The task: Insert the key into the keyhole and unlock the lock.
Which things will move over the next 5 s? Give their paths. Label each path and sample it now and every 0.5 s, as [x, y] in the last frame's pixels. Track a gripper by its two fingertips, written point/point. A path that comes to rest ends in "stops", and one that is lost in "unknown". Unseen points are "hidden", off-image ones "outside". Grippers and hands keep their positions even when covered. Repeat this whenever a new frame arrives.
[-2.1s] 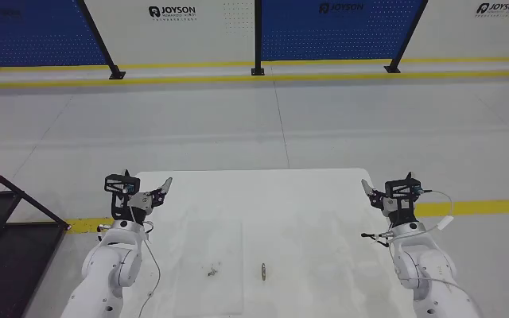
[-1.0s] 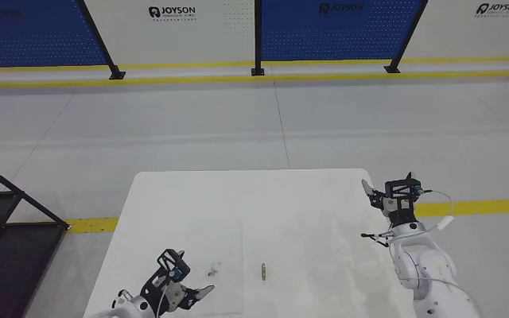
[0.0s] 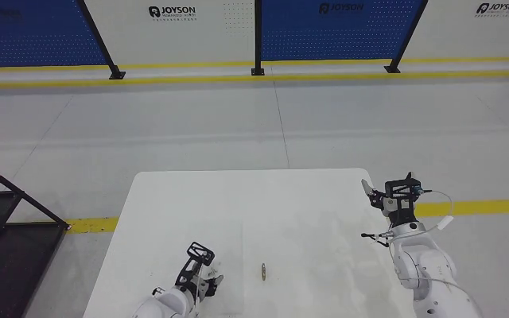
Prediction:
small silver key: [212, 273] hidden hidden hidden hidden [192, 253] [186, 254] stops
robot's left gripper: [197, 265]/[225, 281] [204, 266]/[222, 277] [213, 268]/[216, 270] [213, 265]/[213, 265] [216, 253]/[216, 253] [189, 250]/[189, 251] [182, 251]/[183, 251] [178, 252]/[178, 252] [181, 249]/[181, 249] stops
robot's right gripper: [361, 182]/[412, 177] [361, 182]/[412, 177] [361, 182]/[412, 177] [361, 182]/[412, 177] [361, 182]/[412, 177] [361, 182]/[412, 177] [323, 206]/[368, 188] [304, 221]/[347, 196] [252, 307]/[276, 256] [248, 308]/[276, 266] [251, 288]/[282, 259]

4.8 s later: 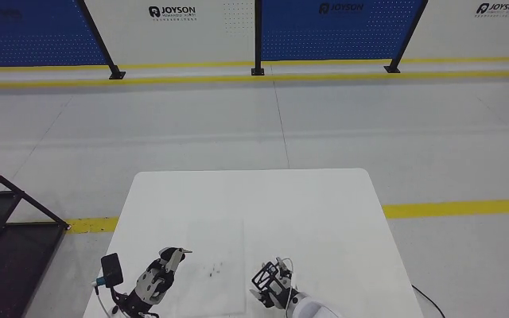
small silver key: [185, 251] [185, 251] [185, 251] [185, 251] [185, 251] [188, 250] [198, 246] [206, 242] [212, 238] [226, 240] [229, 247]
brass padlock: [263, 272] [263, 272] hidden [264, 247] [259, 249] [253, 244] [251, 249] [251, 250] [253, 246] stops
robot's left gripper: [181, 249]/[181, 249] [181, 249]/[181, 249] [181, 249]/[181, 249] [181, 249]/[181, 249] [181, 249]/[181, 249] [181, 247]/[181, 248] [194, 242]/[194, 242] [203, 239]/[203, 239] [204, 236]/[204, 236] [224, 238]/[224, 239] [223, 245]/[223, 246]
robot's right gripper: [250, 294]/[282, 261] [255, 279]/[272, 264] [264, 266]/[265, 265] [258, 250]/[259, 249] [258, 250]/[259, 249] [247, 245]/[248, 245] [245, 251]/[245, 251] [247, 245]/[247, 244] stops

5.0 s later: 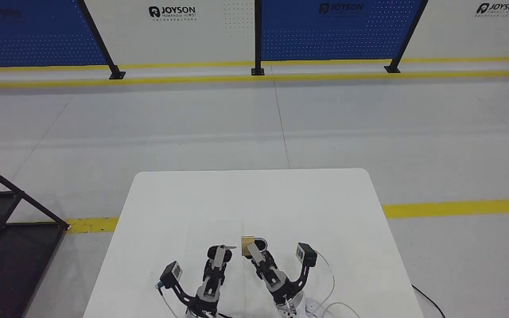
small silver key: [229, 247] [232, 246] [234, 246] [235, 246] [236, 247] [237, 247] [238, 247] [238, 250] [236, 253] stops
robot's left gripper: [223, 245]/[223, 246] [226, 243]/[226, 243] [227, 244]/[227, 244] [226, 245]/[226, 246] [230, 244]/[230, 244] [233, 246]/[233, 246] [234, 243]/[233, 254] [226, 245]/[227, 260] [229, 250]/[229, 258] [231, 250]/[231, 254] [233, 255]/[233, 256]

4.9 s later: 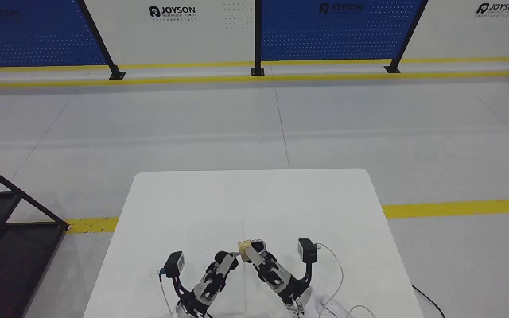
small silver key: [238, 254] [238, 256] [238, 258] [238, 259] stops
robot's left gripper: [232, 254]/[232, 254] [234, 258]/[234, 259] [234, 261]/[235, 261] [234, 259]/[235, 260] [236, 261]/[237, 261] [225, 251]/[233, 283] [224, 254]/[223, 287] [230, 255]/[227, 284] [234, 258]/[232, 266] [236, 263]/[236, 263] [235, 261]/[235, 261]

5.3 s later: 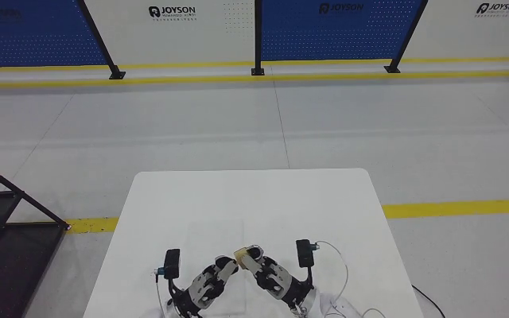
robot's left gripper: [235, 260]/[235, 260] [237, 263]/[238, 263] [232, 252]/[242, 277] [239, 257]/[236, 281] [240, 258]/[239, 265] [242, 260]/[242, 264] [242, 263]/[242, 263] [241, 259]/[241, 260] stops

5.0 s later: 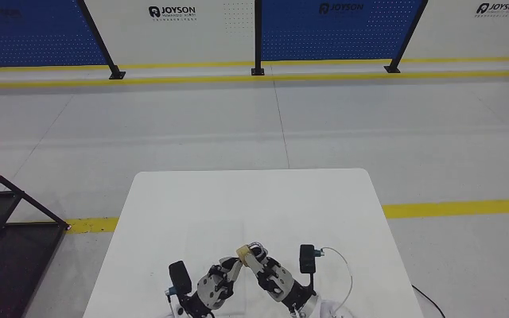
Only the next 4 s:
small silver key: [241, 262] [241, 261] [241, 260] [244, 256] [247, 253] [243, 267] [245, 272] hidden [260, 270]
brass padlock: [248, 254] [249, 254] [251, 253] [255, 249] [258, 246] [252, 259] [251, 263] [258, 261] [265, 261]
robot's left gripper: [240, 258]/[241, 259] [239, 259]/[239, 260] [240, 260]/[240, 260] [226, 250]/[249, 286] [197, 257]/[200, 299] [192, 264]/[189, 299] [184, 261]/[191, 285] [180, 263]/[195, 278] [180, 263]/[195, 278]
robot's right gripper: [245, 255]/[246, 254] [246, 254]/[247, 253] [246, 254]/[247, 253] [252, 251]/[252, 251] [253, 244]/[254, 243] [246, 258]/[246, 257] [247, 262]/[248, 262] [249, 267]/[256, 263] [246, 274]/[270, 261]

